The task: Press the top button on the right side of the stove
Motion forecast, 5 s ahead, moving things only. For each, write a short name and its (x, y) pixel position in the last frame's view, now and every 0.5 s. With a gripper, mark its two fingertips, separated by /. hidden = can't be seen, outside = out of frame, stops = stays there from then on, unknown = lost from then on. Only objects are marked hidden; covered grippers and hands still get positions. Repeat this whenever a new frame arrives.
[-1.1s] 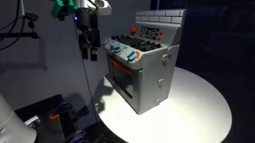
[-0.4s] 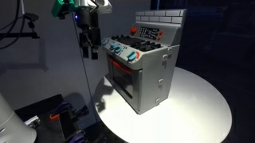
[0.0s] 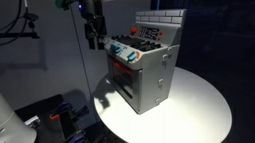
robot gripper: (92, 49)/(101, 50) (112, 40)/(120, 40) (121, 38)/(129, 38) (128, 37)/(136, 38) (136, 36)/(142, 38) (143, 37)/(150, 38) (151, 38)/(156, 39) (153, 38)/(159, 40) (155, 38)/(161, 39) (156, 37)/(163, 38) (158, 37)/(164, 38)

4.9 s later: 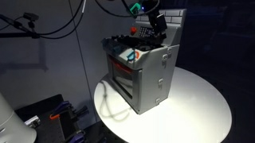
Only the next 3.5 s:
robot gripper: (158, 37)/(164, 38) (159, 37)/(165, 38) (160, 37)/(166, 38) (160, 37)/(167, 38) (161, 36)/(168, 38) (159, 35)/(166, 36) (146, 30)/(153, 31) (130, 24)/(137, 26)

